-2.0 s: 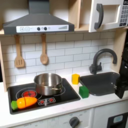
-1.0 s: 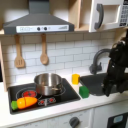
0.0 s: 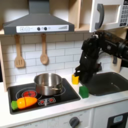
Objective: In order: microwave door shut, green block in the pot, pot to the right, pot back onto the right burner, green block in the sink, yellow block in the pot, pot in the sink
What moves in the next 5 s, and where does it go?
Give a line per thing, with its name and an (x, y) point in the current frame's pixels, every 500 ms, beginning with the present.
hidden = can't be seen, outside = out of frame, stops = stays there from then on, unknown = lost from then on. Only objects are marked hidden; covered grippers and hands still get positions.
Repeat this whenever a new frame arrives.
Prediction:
gripper: (84, 81) (76, 70) (70, 58) (65, 48) (61, 42) (57, 38) (53, 36) (50, 34) (49, 32) (49, 31) (47, 30)

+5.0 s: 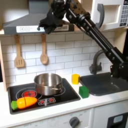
gripper: (47, 30) (46, 30) (51, 34) (60, 38) (71, 41) (81, 44) (94, 45) (106, 46) (112, 46) (111, 43) (108, 41)

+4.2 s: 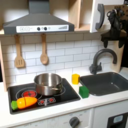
white microwave door: (110, 13) (109, 13) (108, 13) (108, 13) (106, 13) (105, 13) stops
gripper: (112, 45) (110, 42) (106, 40) (102, 40) (97, 39) (94, 38) (93, 37) (92, 39) (90, 49) (90, 61) (89, 67)

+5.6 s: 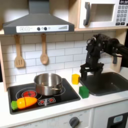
gripper: (90, 77) (89, 81) (88, 81) (85, 84) (86, 86) (86, 88) (86, 91) (85, 93) (84, 94) stops

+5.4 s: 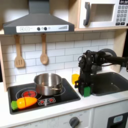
green block: (86, 91) (85, 84) (79, 78) (71, 76) (62, 75) (57, 74) (52, 75) (48, 85) (48, 86) (48, 86) (49, 86)
gripper: (85, 92) (84, 86) (78, 80) (69, 76) (60, 77) (54, 75) (51, 76) (49, 77) (49, 79) (49, 82) (50, 83)

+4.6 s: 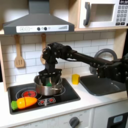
green block: (48, 86) (49, 86) (50, 86) (53, 86) (58, 86) (62, 86) (66, 86) (67, 87) (69, 87) (69, 86) (67, 86)
steel pot: (48, 84) (48, 84) (49, 84) (51, 84) (56, 85) (61, 85) (64, 84) (65, 85) (68, 85) stops
gripper: (49, 82) (50, 84) (51, 85) (55, 86) (60, 85) (64, 86) (67, 87) (68, 88) (71, 87) (70, 87) (66, 85)

